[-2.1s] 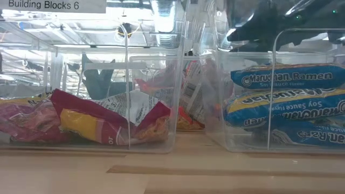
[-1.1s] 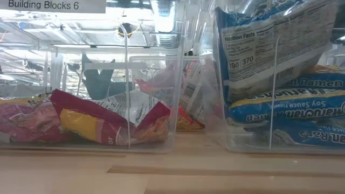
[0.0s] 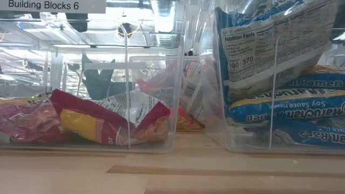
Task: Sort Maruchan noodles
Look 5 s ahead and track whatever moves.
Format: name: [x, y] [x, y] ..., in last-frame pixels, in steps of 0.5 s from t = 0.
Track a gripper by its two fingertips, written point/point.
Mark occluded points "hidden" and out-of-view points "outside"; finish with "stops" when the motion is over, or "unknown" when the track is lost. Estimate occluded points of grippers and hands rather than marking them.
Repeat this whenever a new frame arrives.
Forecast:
maroon roast beef ramen packet: hidden hidden hidden hidden hidden hidden hidden hidden [119, 12] [113, 86] [113, 86]
robot's right gripper: [225, 34]/[225, 49] outside outside outside outside outside outside outside outside outside [207, 5]/[202, 22]

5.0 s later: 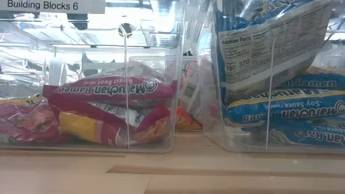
robot's right gripper: [207, 5]/[202, 22] outside/[208, 8] outside/[203, 10] outside/[203, 10] outside/[203, 10] outside/[203, 11] outside/[202, 15] outside/[201, 18] stops

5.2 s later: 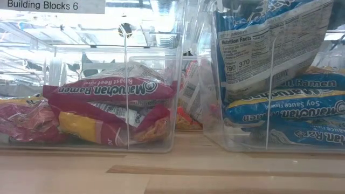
maroon roast beef ramen packet: hidden hidden [67, 8] [62, 43] [57, 70] stops
robot's left gripper: outside outside outside [102, 28]/[92, 15] [112, 24]/[101, 3] [115, 23]/[106, 5] [114, 23]/[106, 5] [114, 19]/[106, 0] [91, 9]/outside [82, 19]/[71, 5] [82, 15]/[72, 2]
robot's right gripper: outside/[201, 18] [201, 5]/[201, 24] [201, 5]/[201, 23] [201, 6]/[201, 24] [201, 2]/[201, 21] [202, 5]/[201, 23] [210, 58]/[210, 66] [208, 52]/[207, 60] stops

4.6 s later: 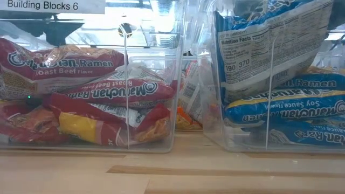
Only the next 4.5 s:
robot's left gripper: [83, 20]/[73, 7] [81, 19]/[70, 5] [81, 35]/[67, 25] [52, 29]/[15, 14] [69, 41]/[43, 30] stops

